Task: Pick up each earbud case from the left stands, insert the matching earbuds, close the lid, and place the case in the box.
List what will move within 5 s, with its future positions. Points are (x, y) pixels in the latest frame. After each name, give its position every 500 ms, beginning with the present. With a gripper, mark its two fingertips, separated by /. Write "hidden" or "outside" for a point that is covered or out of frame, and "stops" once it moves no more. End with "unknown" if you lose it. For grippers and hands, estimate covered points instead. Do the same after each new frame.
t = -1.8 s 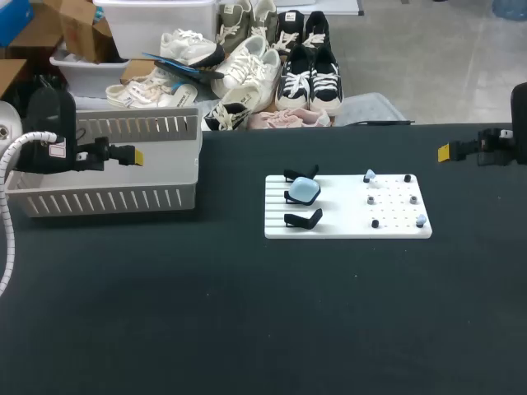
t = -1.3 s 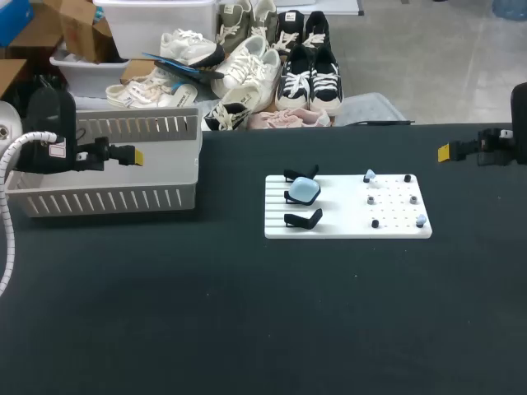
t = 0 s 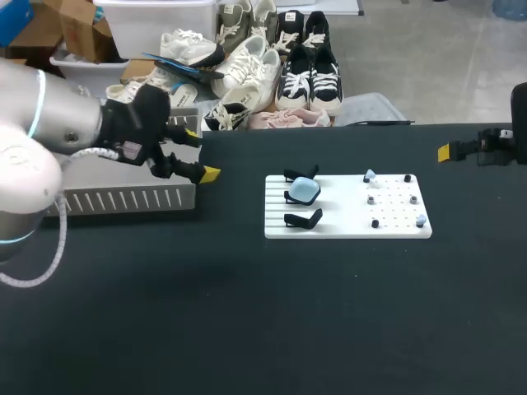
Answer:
robot's left gripper: (197, 143)/(213, 173) (239, 142)/(246, 175) (264, 150)/(267, 184) (277, 156)/(280, 188) (282, 165)/(288, 197) (287, 170)/(292, 201) (290, 171)/(296, 202) (294, 174)/(299, 205) (296, 176)/(301, 205) (297, 181)/(300, 201) (299, 184)/(302, 201)

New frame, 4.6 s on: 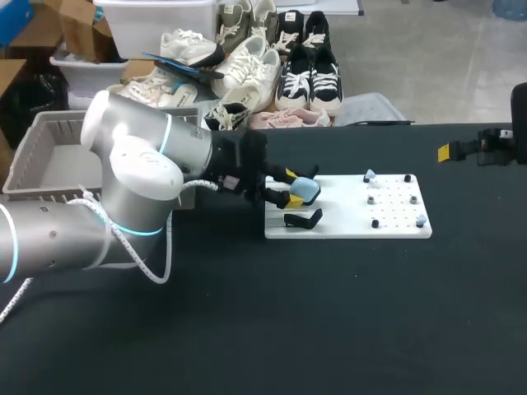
light blue earbud case: (304, 190) (304, 190) (304, 190) (304, 190) (304, 190) (304, 189) (303, 176) (312, 166) (328, 158) (343, 150) (357, 151)
robot's left gripper: (297, 182)/(301, 201) (299, 184)/(301, 201) (299, 185)/(301, 200) (300, 185)/(302, 199) (301, 187)/(303, 200) (301, 189)/(303, 198) (300, 179)/(301, 188) (305, 166)/(306, 176) (319, 156)/(322, 165) (336, 150)/(340, 159) (353, 150)/(357, 159)
robot's right gripper: (441, 156)/(478, 159) (441, 156)/(478, 159) (441, 156)/(478, 159) (441, 156)/(478, 159) (441, 156)/(478, 159) (441, 156)/(478, 159) (441, 156)/(478, 159) (441, 156)/(478, 159) (415, 158)/(450, 156) (382, 160)/(416, 155) (374, 159)/(406, 154)

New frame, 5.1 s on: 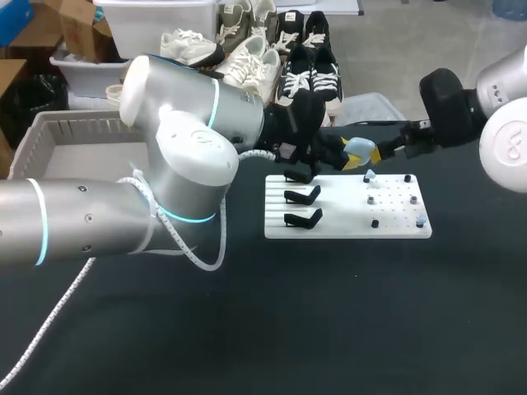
light blue earbud case: (359, 152) (361, 156) (349, 158) (330, 162) (329, 164) (334, 165) stops
robot's left gripper: (354, 151)/(358, 161) (356, 159)/(359, 169) (346, 160)/(348, 170) (327, 165)/(329, 176) (326, 168)/(328, 179) (335, 169)/(337, 179) stops
robot's right gripper: (374, 158)/(406, 153) (377, 153)/(408, 147) (390, 150)/(424, 146) (403, 170)/(441, 170) (404, 174)/(444, 175) (406, 177)/(447, 177) (406, 183)/(448, 180) (409, 192)/(457, 183) (415, 215)/(463, 196) (416, 224)/(462, 204) (406, 230)/(450, 209)

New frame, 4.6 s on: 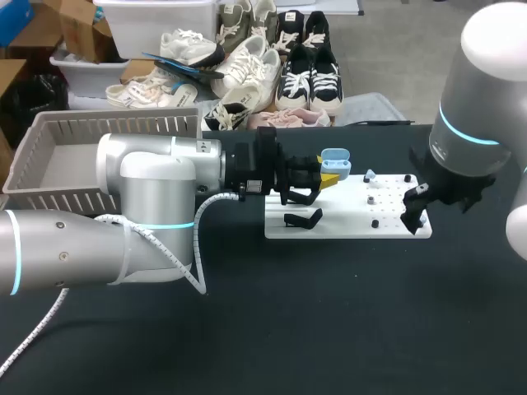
robot's right gripper: (415, 228)/(460, 207) (404, 230)/(448, 210) (400, 234)/(445, 215) (403, 229)/(445, 212) (413, 227)/(436, 218) (415, 228)/(436, 220) (415, 226)/(435, 218) (416, 226)/(435, 216) (416, 225)/(434, 216) (417, 226)/(432, 220) (417, 226)/(429, 220)

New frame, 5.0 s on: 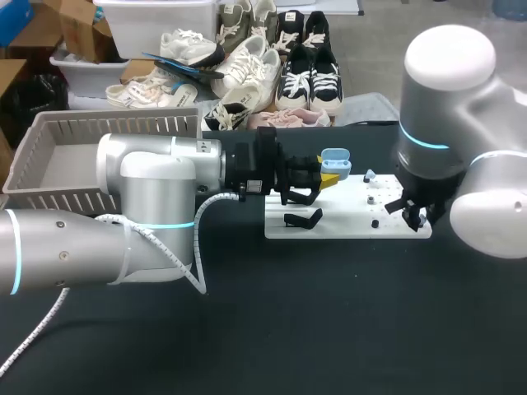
light blue earbud: (421, 220) (422, 220) (422, 217) hidden hidden hidden (442, 210) (443, 204) (410, 181) (378, 158) (350, 140)
robot's right gripper: (417, 226)/(429, 220) (419, 225)/(427, 222) (420, 223)/(427, 220) (409, 221)/(416, 218) (417, 221)/(424, 218) (417, 220)/(425, 218) (440, 215)/(449, 215) (443, 208)/(452, 212) (420, 183)/(428, 187) (378, 149)/(386, 154) (348, 143)/(356, 146)

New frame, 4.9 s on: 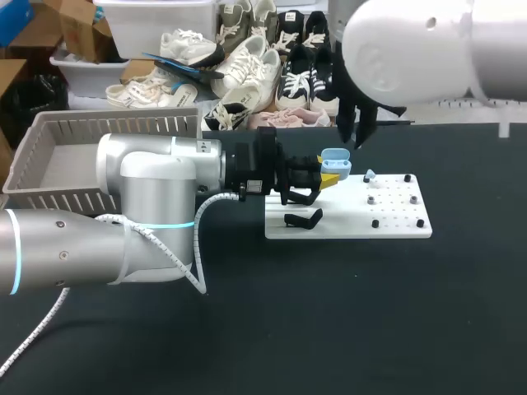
light blue earbud: (352, 139) (344, 145) (339, 152) (340, 157) (339, 158) (339, 159) (339, 160) (341, 159) (341, 160) (341, 163) (342, 165)
robot's right gripper: (352, 142)/(359, 145) (339, 150)/(347, 153) (338, 152)/(345, 155) (338, 157)/(346, 161) (337, 158)/(345, 162) (337, 158)/(345, 161) (338, 160)/(346, 164) (339, 160)/(346, 163) (340, 159)/(347, 162) (338, 163)/(346, 166) (339, 164)/(347, 168)

